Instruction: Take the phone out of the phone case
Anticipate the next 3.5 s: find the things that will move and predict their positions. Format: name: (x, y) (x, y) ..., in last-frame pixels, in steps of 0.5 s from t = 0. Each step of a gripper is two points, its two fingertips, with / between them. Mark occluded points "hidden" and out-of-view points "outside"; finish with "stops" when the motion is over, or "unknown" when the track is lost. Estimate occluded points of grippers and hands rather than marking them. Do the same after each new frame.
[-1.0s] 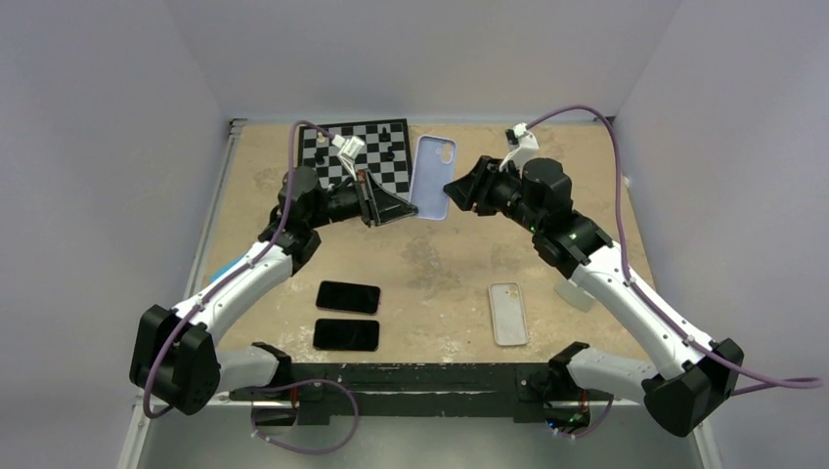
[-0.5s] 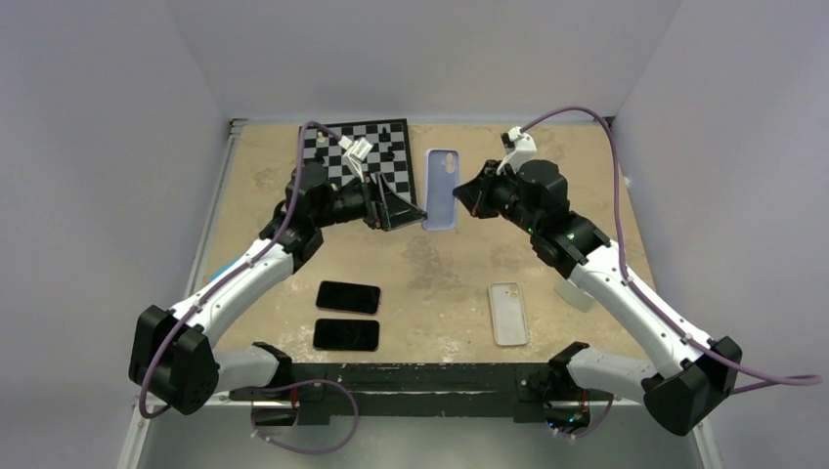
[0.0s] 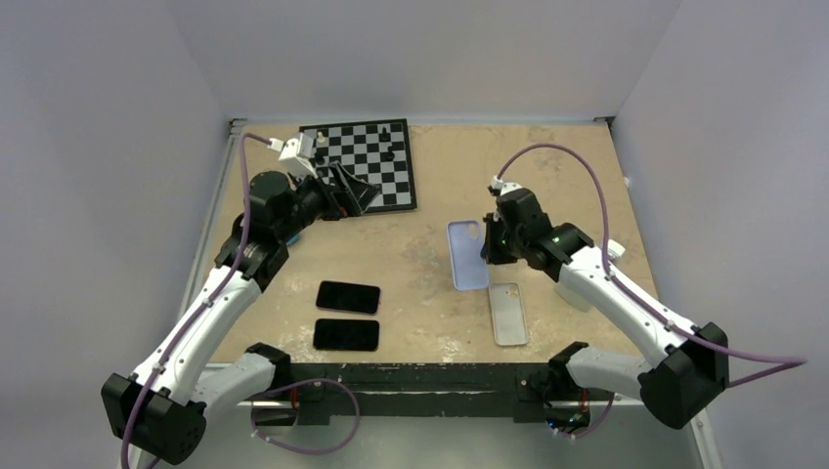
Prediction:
light blue phone case: (468, 254) (484, 297) (468, 311) stops
robot's left gripper: (349, 190)/(378, 187) (347, 192)/(378, 190) (347, 191)/(377, 189) (347, 190)/(377, 189) (345, 190)/(376, 188) (335, 188)/(368, 188) (269, 176)/(311, 187) unknown
robot's right gripper: (485, 253)/(485, 253) (504, 297)/(504, 297) (483, 307)/(483, 307) (483, 313)/(489, 312) (467, 281)/(499, 279) (510, 245)/(541, 245) (571, 220)/(605, 212) unknown

